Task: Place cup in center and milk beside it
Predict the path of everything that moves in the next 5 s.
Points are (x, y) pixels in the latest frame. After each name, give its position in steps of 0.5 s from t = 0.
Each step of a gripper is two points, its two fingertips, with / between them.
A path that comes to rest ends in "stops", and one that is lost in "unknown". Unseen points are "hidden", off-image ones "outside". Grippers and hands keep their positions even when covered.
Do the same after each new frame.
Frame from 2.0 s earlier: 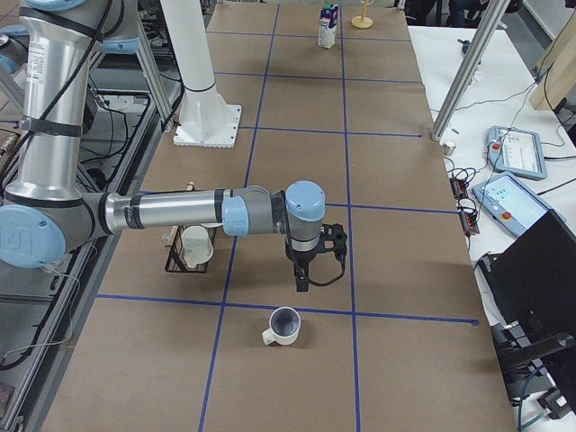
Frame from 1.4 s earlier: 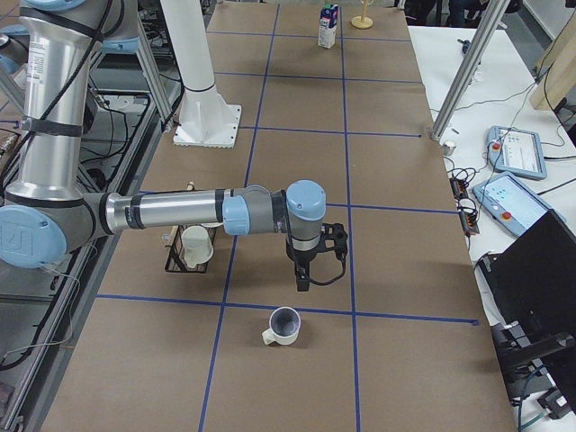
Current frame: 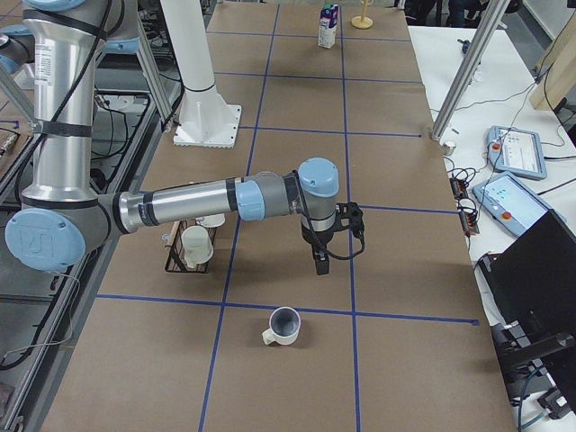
white mug with dark interior: (284, 326) (284, 326) (284, 326) (290, 319) (304, 305) (318, 291) (323, 251) (324, 199) (325, 147) (318, 134) (310, 125)
robot's right gripper: (314, 244)/(321, 272) (303, 269)/(308, 298) (290, 285)/(293, 313) (284, 294)/(287, 313) (283, 309)/(284, 310) (305, 285)/(305, 286) (349, 226)/(350, 227) (350, 166)/(350, 167) (329, 132)/(329, 133) (314, 117)/(314, 118) (310, 110)/(310, 111)

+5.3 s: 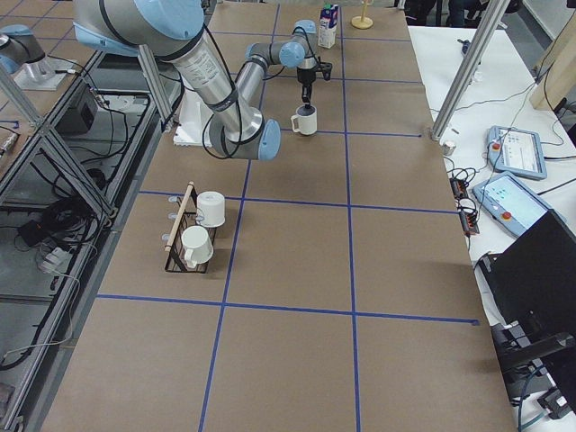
robot's left gripper: outside outside outside outside outside outside outside outside/(333, 6) (335, 9)/(329, 16) (333, 16)/(326, 22) (332, 19)/(327, 24)
robot's right gripper: (307, 109)/(307, 109) (306, 107)/(306, 109) (314, 93)/(312, 103) (346, 91)/(346, 105) (370, 146)/(377, 164) (350, 229)/(360, 255) (294, 294)/(300, 326) (294, 277)/(299, 309) stops

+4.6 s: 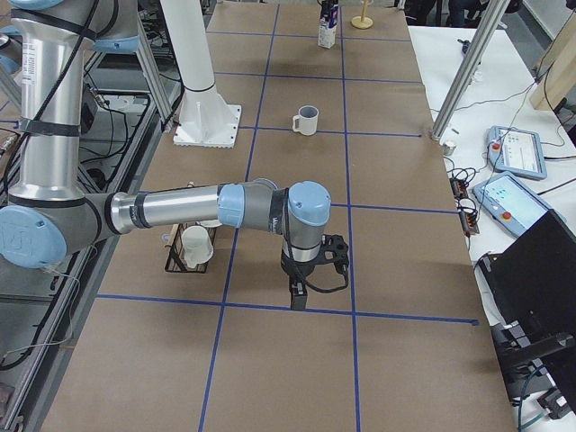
blue and white milk carton: (328, 26) (328, 27) (330, 29) (334, 34) (326, 53) (317, 73) (310, 88) (305, 94) stops
robot's left gripper: (333, 17)/(326, 23) (332, 19)/(327, 24) (334, 18)/(329, 22) (337, 20)/(334, 23) (334, 40)/(333, 43) (324, 57)/(324, 61) (311, 75)/(311, 80) (307, 81)/(307, 86) (308, 76)/(308, 85) (312, 63)/(312, 72) (331, 37)/(325, 46)

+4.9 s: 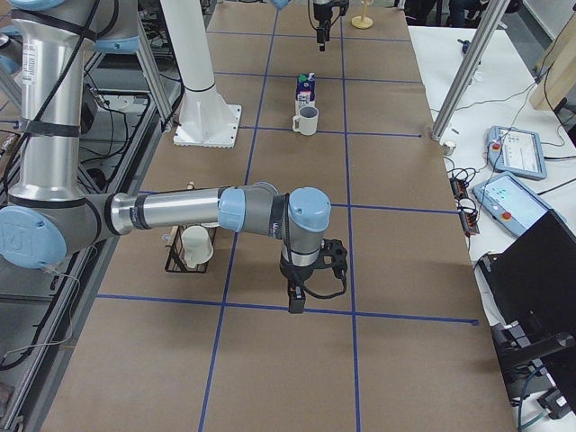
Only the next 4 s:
robot's left gripper: (326, 43)/(322, 53) (344, 6)/(336, 15) outside outside outside stops

